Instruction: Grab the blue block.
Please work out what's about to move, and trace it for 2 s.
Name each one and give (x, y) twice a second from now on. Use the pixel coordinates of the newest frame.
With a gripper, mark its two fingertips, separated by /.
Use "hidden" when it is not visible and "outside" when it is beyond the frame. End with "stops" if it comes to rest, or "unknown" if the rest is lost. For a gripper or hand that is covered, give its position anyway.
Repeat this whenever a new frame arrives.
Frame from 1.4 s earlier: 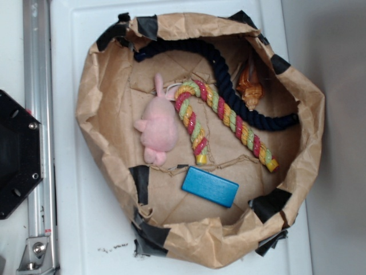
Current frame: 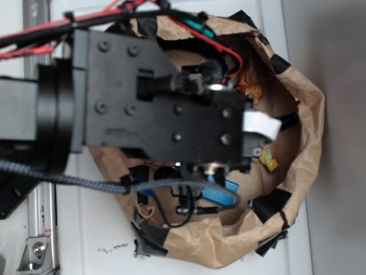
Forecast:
blue rectangular block: (210, 187) hidden hidden hidden (173, 108)
robot's right gripper: (190, 123)/(188, 183) (205, 156)/(191, 208) (210, 183)/(193, 231) (219, 159)/(211, 196) (192, 103)/(192, 147)

